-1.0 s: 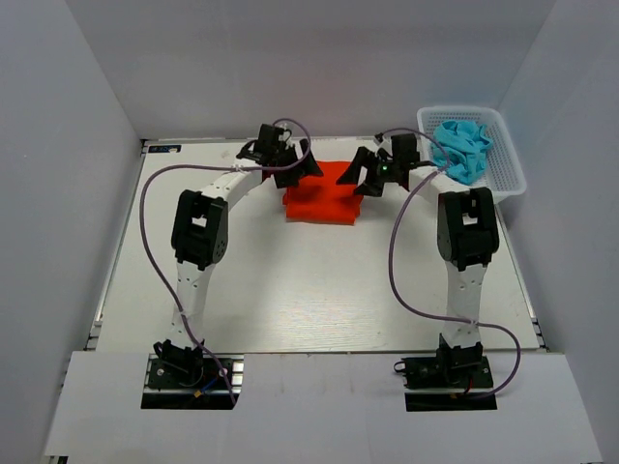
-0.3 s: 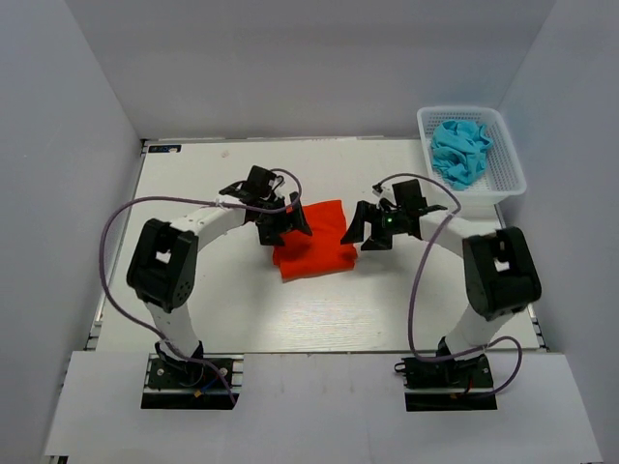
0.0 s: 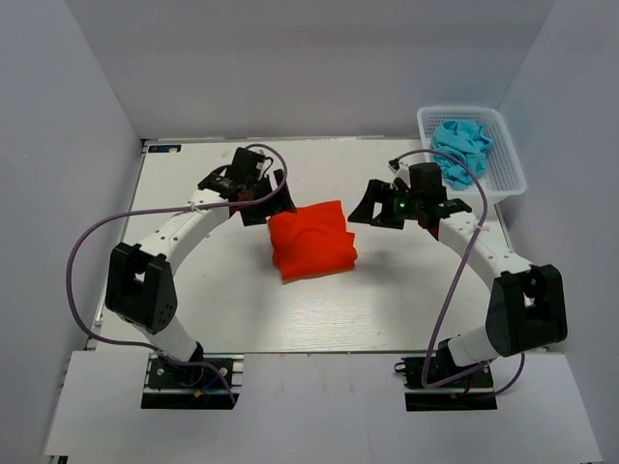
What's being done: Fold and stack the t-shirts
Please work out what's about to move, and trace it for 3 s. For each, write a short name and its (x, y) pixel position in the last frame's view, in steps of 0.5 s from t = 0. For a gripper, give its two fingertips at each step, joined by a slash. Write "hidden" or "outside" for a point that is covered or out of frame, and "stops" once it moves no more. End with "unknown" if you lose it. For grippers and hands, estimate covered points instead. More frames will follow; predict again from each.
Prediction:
folded orange t-shirt: (312, 241) (312, 241) (300, 231) (240, 200) (198, 176) (186, 167) (185, 168)
robot's left gripper: (268, 222)/(296, 211) (267, 253)/(286, 246) (273, 231)/(273, 231) (210, 188)/(210, 188) (167, 164)/(167, 164) (153, 151)/(157, 151) (147, 149)/(176, 141)
robot's right gripper: (349, 218)/(370, 222) (353, 220)/(375, 225) (355, 218)/(377, 224) (358, 216)/(381, 223) (358, 203)/(379, 212) (354, 205)/(374, 215) (358, 199)/(379, 208)

